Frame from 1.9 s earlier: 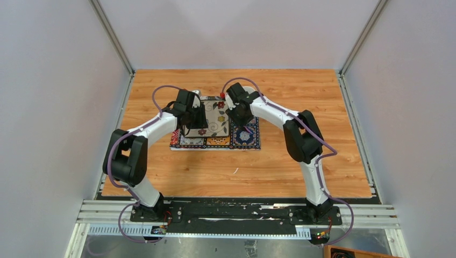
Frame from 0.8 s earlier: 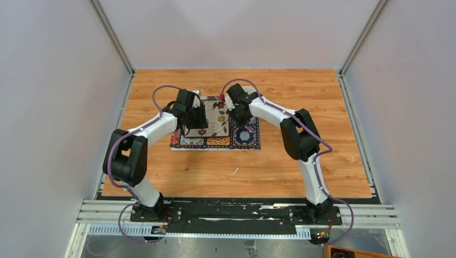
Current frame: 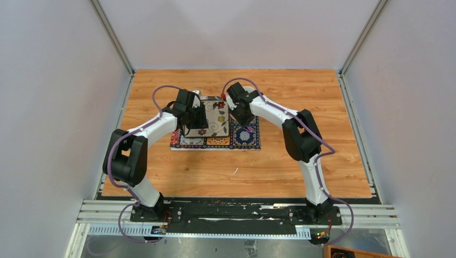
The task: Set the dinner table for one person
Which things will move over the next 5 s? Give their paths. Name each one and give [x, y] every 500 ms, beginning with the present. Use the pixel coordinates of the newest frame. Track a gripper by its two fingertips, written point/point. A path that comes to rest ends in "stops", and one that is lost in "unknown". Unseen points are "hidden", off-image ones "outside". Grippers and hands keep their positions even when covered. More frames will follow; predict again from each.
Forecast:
robot's right gripper: [244, 126]/[246, 124] [255, 127]/[255, 127] [255, 130]/[255, 130] [250, 132]/[250, 132] [244, 129]/[244, 129] stops

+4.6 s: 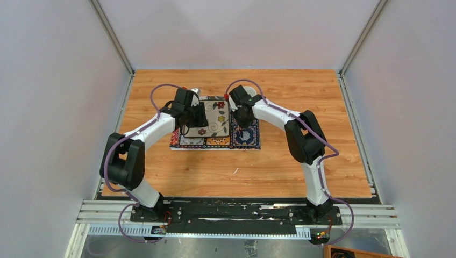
robot's left gripper: [201, 125]/[208, 124] [201, 124]/[208, 124] [201, 124]/[208, 124] [201, 124]/[208, 124] [201, 124]/[208, 124] [201, 124]/[208, 124] [194, 124]/[202, 123] [186, 110]/[195, 108] [180, 110]/[188, 108] [185, 111]/[192, 109] [188, 111]/[195, 109]
robot's right gripper: [243, 128]/[243, 128] [245, 129]/[245, 129] [244, 130]/[244, 130] [243, 129]/[243, 129] [241, 129]/[241, 129] [241, 129]/[243, 127] [233, 116]/[236, 114] [239, 117]/[242, 115] [241, 118]/[244, 116] [242, 118]/[245, 117] [244, 120]/[247, 119]

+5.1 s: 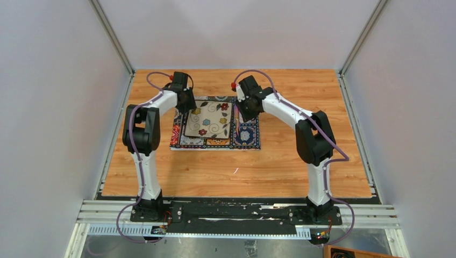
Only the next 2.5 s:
robot's left gripper: [189, 111]/[196, 109] [185, 109]/[196, 107] [186, 107]/[204, 106] [182, 116]/[200, 115] [183, 117]/[200, 117] [162, 118]/[181, 115]
robot's right gripper: [244, 121]/[247, 119] [245, 117]/[248, 116] [257, 118]/[262, 117] [262, 125]/[267, 124] [262, 125]/[267, 124] [274, 121]/[281, 120]

